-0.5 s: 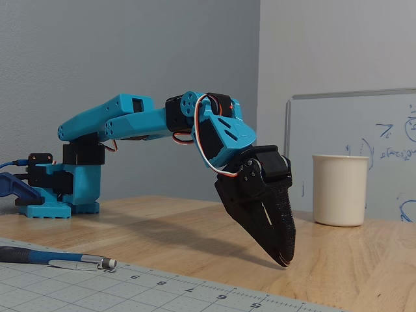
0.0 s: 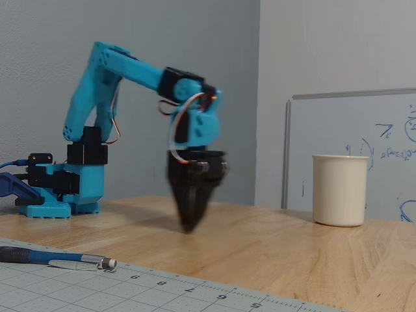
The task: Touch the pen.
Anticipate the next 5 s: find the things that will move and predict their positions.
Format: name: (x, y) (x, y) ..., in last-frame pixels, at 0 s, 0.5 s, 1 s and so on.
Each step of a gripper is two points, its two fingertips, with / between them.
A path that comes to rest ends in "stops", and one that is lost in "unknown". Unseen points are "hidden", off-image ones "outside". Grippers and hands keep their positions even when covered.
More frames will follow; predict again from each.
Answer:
black robot gripper: (187, 232)/(189, 231) (162, 224)/(165, 222) (137, 216)/(140, 214) (133, 214)/(135, 212) (134, 212)/(137, 209) (148, 184)/(150, 180) (162, 123)/(163, 118) (163, 83)/(165, 78) (103, 88)/(103, 83) (97, 203)/(96, 200) (101, 238)/(101, 240)

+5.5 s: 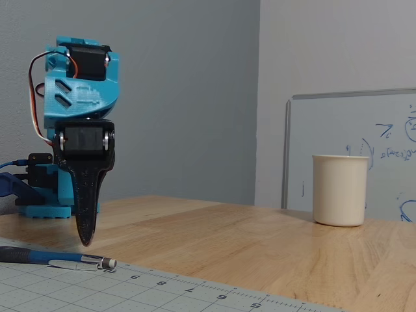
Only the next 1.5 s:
black robot gripper: (87, 246)/(86, 244) (77, 253)/(75, 252) (73, 259)/(71, 256) (73, 259)/(71, 256)

